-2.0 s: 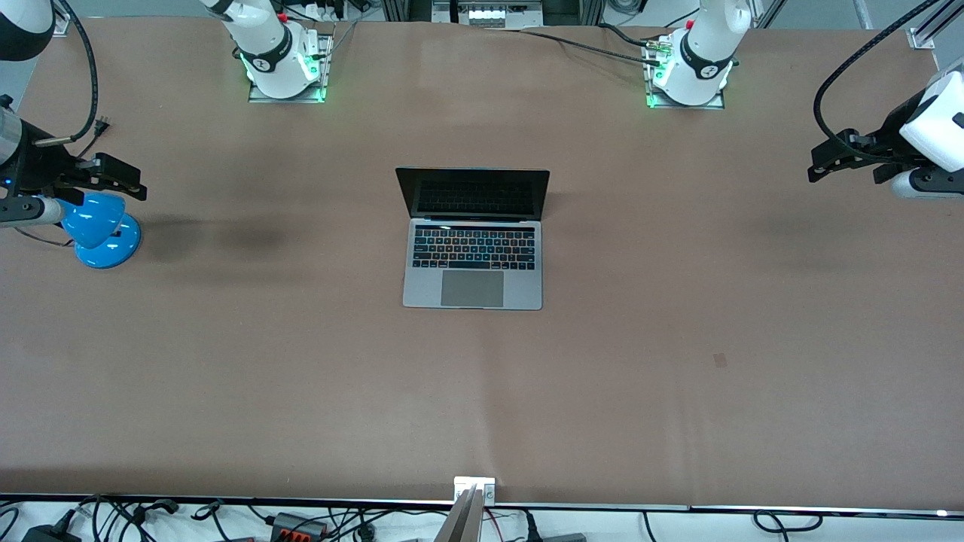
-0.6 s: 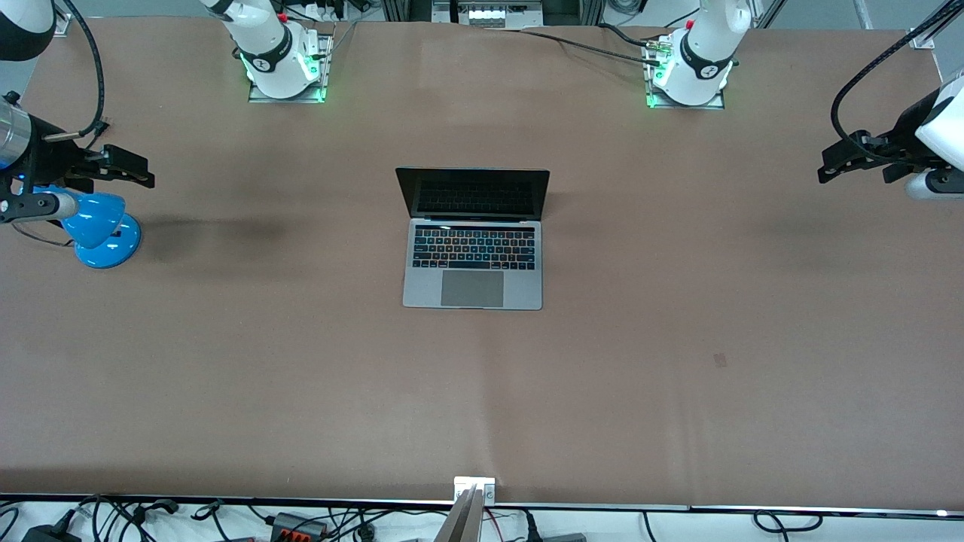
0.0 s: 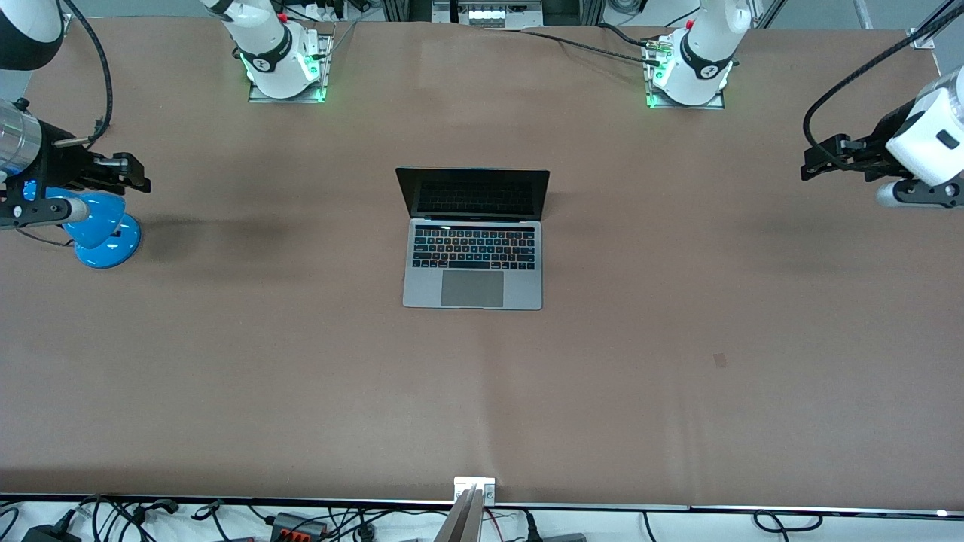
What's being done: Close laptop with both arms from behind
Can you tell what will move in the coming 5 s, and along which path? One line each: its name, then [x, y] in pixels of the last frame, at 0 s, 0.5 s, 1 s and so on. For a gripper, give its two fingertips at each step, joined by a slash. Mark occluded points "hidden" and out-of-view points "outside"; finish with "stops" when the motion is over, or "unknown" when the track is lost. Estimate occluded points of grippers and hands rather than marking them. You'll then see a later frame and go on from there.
silver laptop: [473, 239] [473, 239] [473, 239] [473, 239] [473, 239] [473, 239] [473, 239] [473, 243] [473, 253] [473, 263] [473, 263]
robot's left gripper: [804, 174]/[863, 176] [798, 187]/[838, 188] [793, 177]/[793, 177] [737, 147]/[738, 147] [633, 116]/[633, 116] [577, 139]/[577, 139] [544, 141]/[545, 141] [531, 166]/[532, 167] [536, 204]/[536, 204] [533, 225]/[533, 225] [538, 256]/[539, 256]
robot's right gripper: [124, 189]/[149, 187] [167, 183]/[167, 183] [261, 200]/[262, 200] [320, 168]/[321, 168] [379, 152]/[379, 152] [392, 163]/[393, 163] [402, 167]/[402, 167] [402, 172]/[403, 172] [405, 181]/[405, 181] [410, 200]/[410, 200] [413, 213]/[413, 212]

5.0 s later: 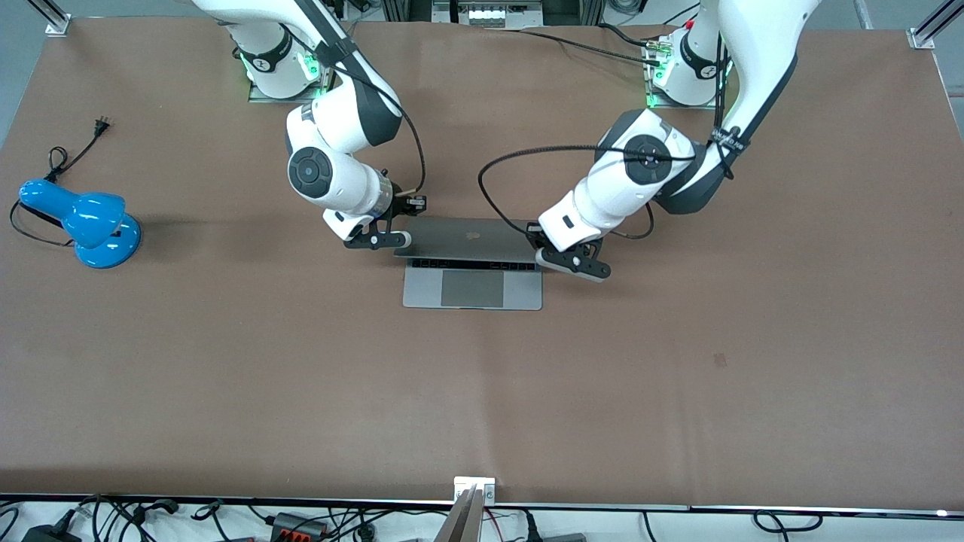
robot's left gripper: [538, 255]/[539, 256] [535, 267]/[535, 268] [535, 279]/[535, 279] [535, 284]/[536, 284] [529, 287]/[530, 287] [533, 292]/[533, 292] [583, 271]/[592, 273] [677, 265]/[719, 278] [760, 237]/[817, 250] [845, 234]/[910, 238] [842, 209]/[908, 210]
robot's right gripper: [413, 212]/[413, 212] [416, 226]/[416, 226] [419, 232]/[419, 232] [420, 241]/[420, 241] [420, 242]/[420, 242] [420, 242]/[420, 242] [419, 244]/[420, 244] [402, 237]/[402, 237] [360, 233]/[360, 233] [308, 222]/[308, 222] [238, 207]/[238, 207]

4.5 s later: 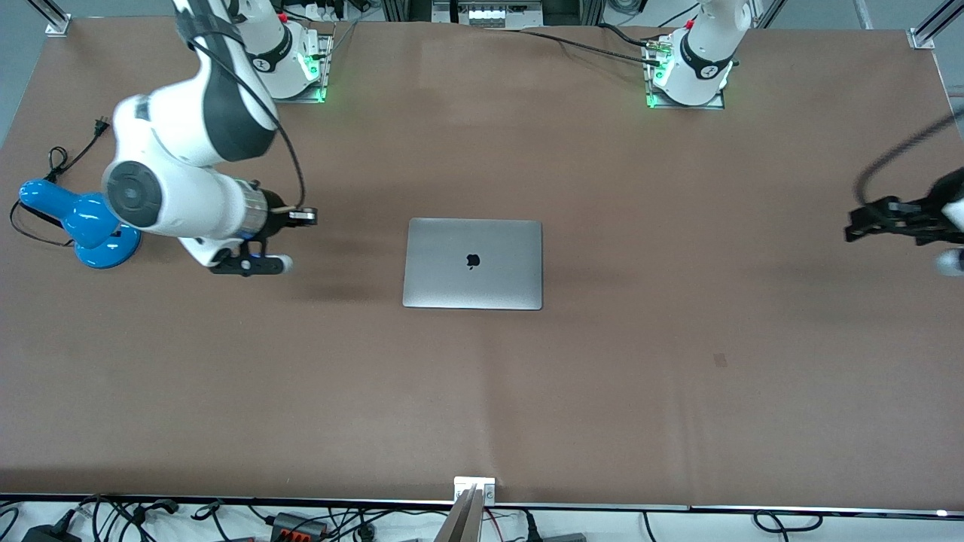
robot's left gripper: [847, 235]/[912, 239] [841, 207]/[908, 209] [834, 190]/[898, 191] [831, 185]/[894, 186] [830, 182]/[892, 183] stops
robot's right gripper: [306, 221]/[306, 221] [236, 207]/[236, 207] [171, 193]/[171, 193] [150, 190]/[150, 190] [140, 191]/[151, 190] [94, 197]/[145, 191] [58, 191]/[121, 185] [46, 189]/[108, 187] [54, 190]/[116, 187] stops

